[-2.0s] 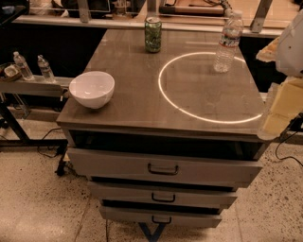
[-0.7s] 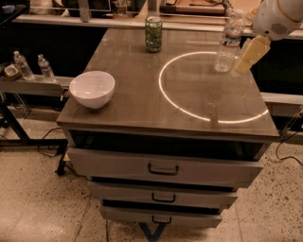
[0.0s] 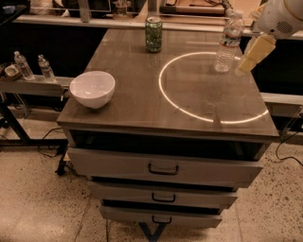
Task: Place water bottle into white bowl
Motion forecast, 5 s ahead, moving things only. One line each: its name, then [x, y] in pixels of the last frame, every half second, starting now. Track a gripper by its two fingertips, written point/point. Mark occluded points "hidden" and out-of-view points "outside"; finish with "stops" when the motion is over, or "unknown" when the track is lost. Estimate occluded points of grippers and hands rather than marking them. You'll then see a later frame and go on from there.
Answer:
clear plastic water bottle: [229, 43] [229, 43] [229, 43] [229, 43] [229, 43] [230, 41] [232, 35] [231, 35] [221, 32] [208, 30] [200, 33]
robot gripper: [239, 73]/[251, 15] [245, 74]/[266, 20] [245, 73]/[265, 28] [232, 67]/[248, 30] [218, 58]/[232, 33] [219, 48]/[225, 34] [221, 39]/[225, 30] [220, 39]/[223, 30] [210, 36]/[214, 27] [197, 34]/[201, 25] [189, 37]/[194, 29]

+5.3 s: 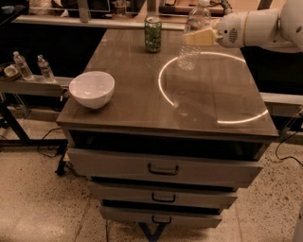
clear plastic water bottle: [195, 35] [174, 47] [154, 57] [138, 48] [125, 41] [112, 46] [106, 52] [102, 59] [100, 65] [101, 69] [100, 73]
robot gripper: [184, 39]/[188, 31] [164, 51]/[169, 42] [144, 60]/[149, 50] [127, 50]/[132, 41] [114, 42]/[119, 34] [102, 46]/[107, 38] [95, 52]/[101, 44] [91, 60]/[97, 51] [91, 67]/[97, 57] [92, 72]/[101, 57] [98, 74]/[108, 59]

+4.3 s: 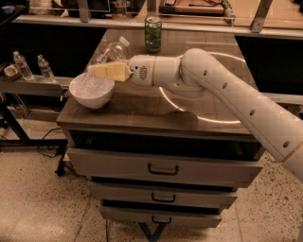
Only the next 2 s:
robot gripper: [89, 71]/[98, 56] [96, 73]/[106, 58] [118, 66]/[129, 49] [149, 48]/[161, 33] [185, 20]/[193, 10]

